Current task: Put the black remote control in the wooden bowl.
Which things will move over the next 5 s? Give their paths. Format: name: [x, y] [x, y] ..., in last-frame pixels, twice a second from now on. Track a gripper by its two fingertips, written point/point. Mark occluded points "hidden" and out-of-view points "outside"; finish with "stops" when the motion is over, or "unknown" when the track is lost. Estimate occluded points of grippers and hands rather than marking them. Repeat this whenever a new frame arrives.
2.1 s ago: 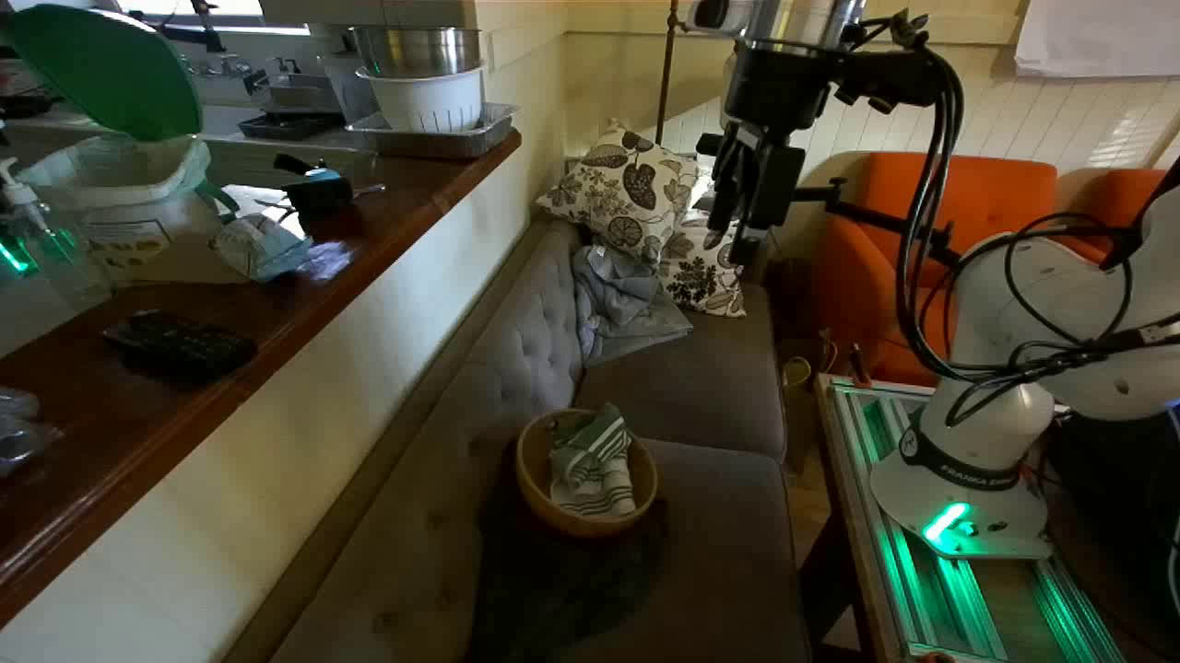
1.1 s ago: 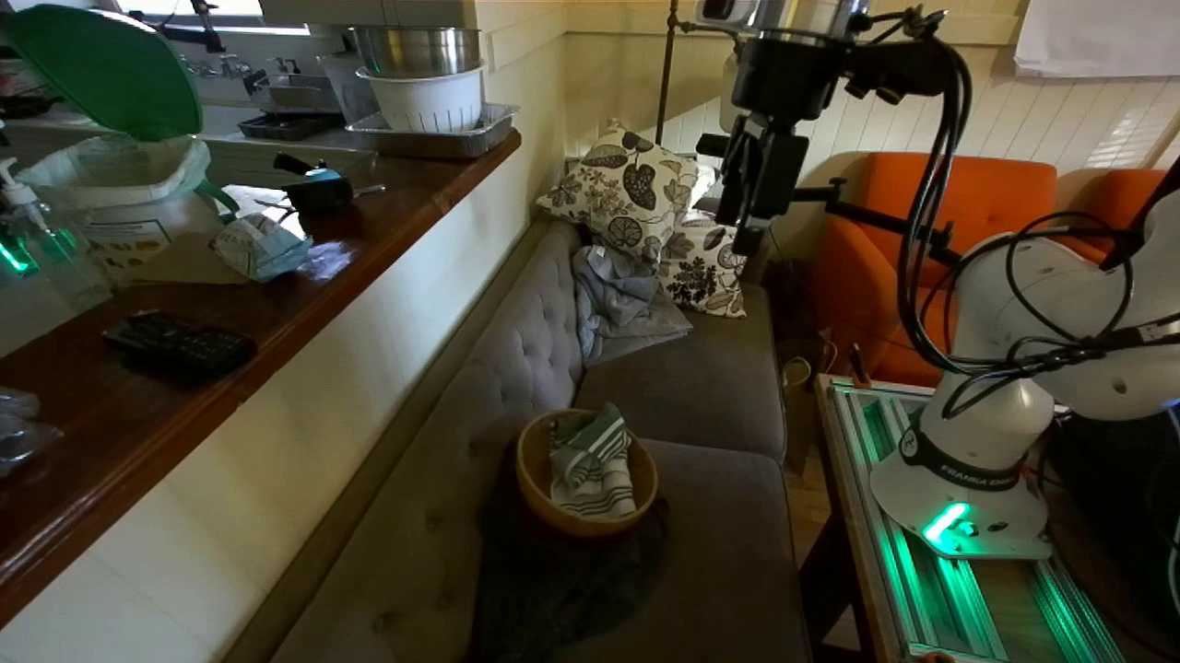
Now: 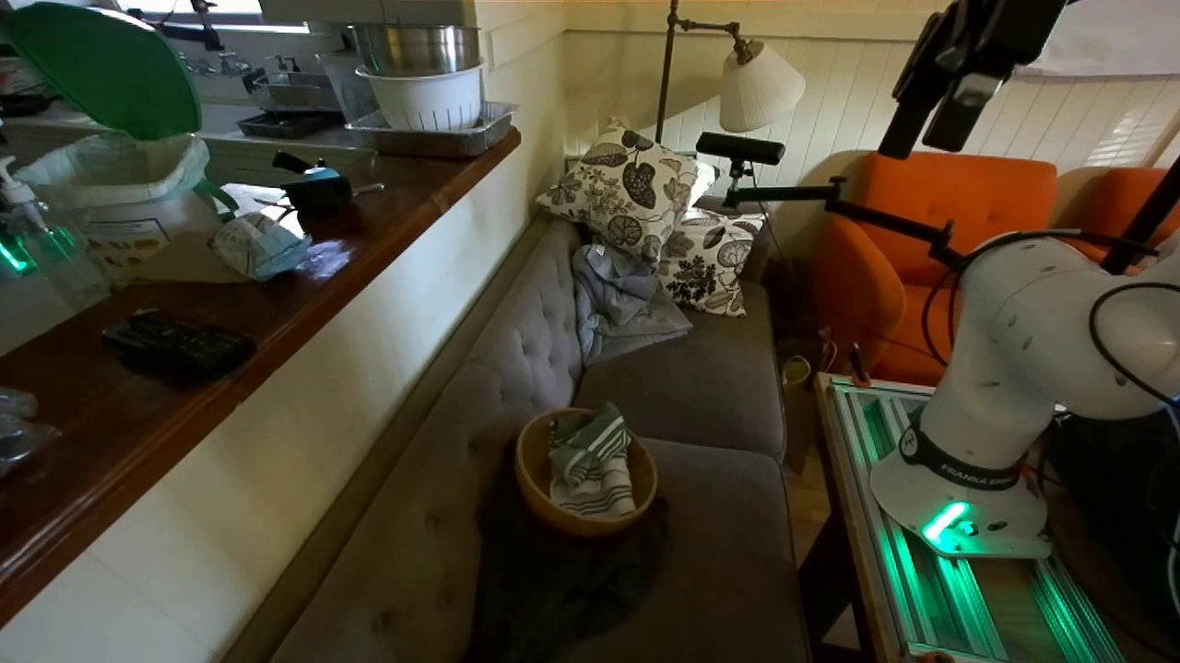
gripper: [885, 156]/[924, 149] [886, 155]/[925, 147] [832, 158]/[852, 154] [682, 160]/[672, 156] [624, 180]/[600, 179] [599, 227]/[543, 244] [472, 227]/[356, 237] [402, 195]/[275, 219] [394, 212]/[278, 243] [318, 261]/[214, 312] [226, 269]/[139, 334]

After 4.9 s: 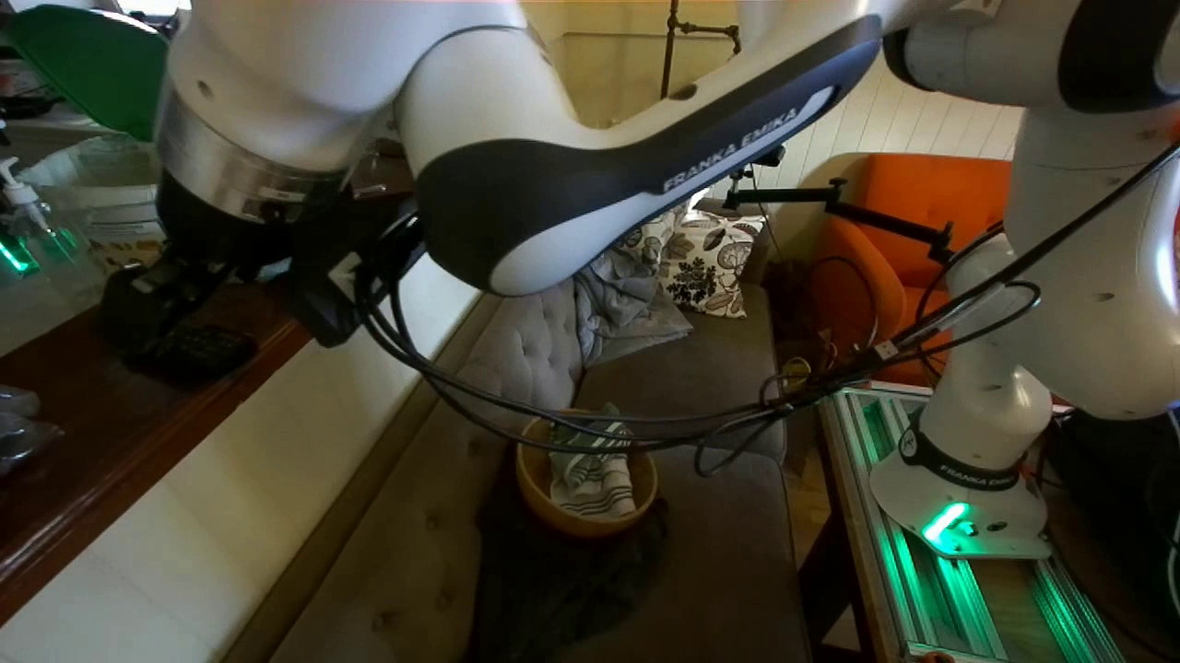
black remote control: [179, 344] [179, 344] [179, 344] [179, 344] [179, 344] [179, 344] [179, 344] [171, 315] [171, 274] [223, 159] [336, 103]
gripper: [235, 274]/[147, 340] [228, 276]/[147, 344] [258, 328]/[199, 396] [256, 300]/[184, 354] [257, 325]/[183, 379] [269, 328]/[195, 376] [264, 341]/[189, 384] [235, 350]/[179, 377] [223, 277]/[164, 297] [247, 148]/[188, 158] [385, 99]/[342, 117]

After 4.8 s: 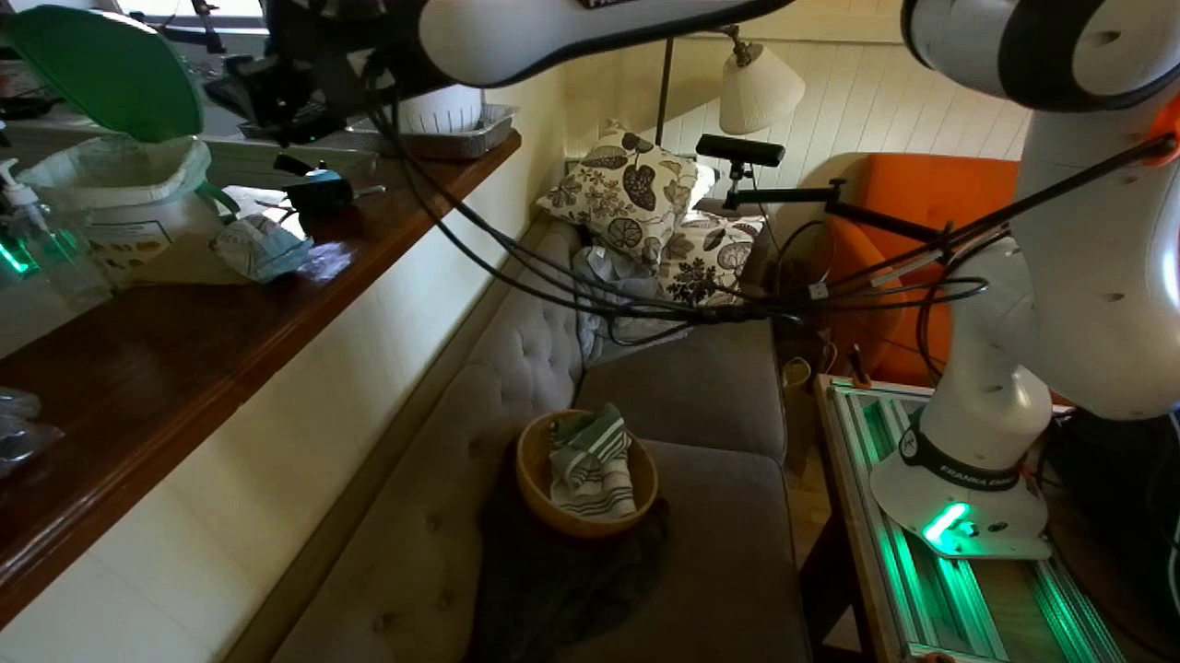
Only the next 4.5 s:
black remote control: [273, 101] [430, 114] [570, 258] [607, 341] [636, 408] [638, 445] [623, 463] [603, 456] [591, 449] [583, 459]
gripper: [326, 118]/[277, 134] [489, 107]/[454, 133] [613, 235]/[588, 266] [638, 341]/[613, 366] [671, 399]/[647, 423] [672, 442]/[646, 465] [661, 455]/[635, 477] [626, 452]/[601, 471] [623, 440]/[603, 461] [609, 448]/[592, 471]

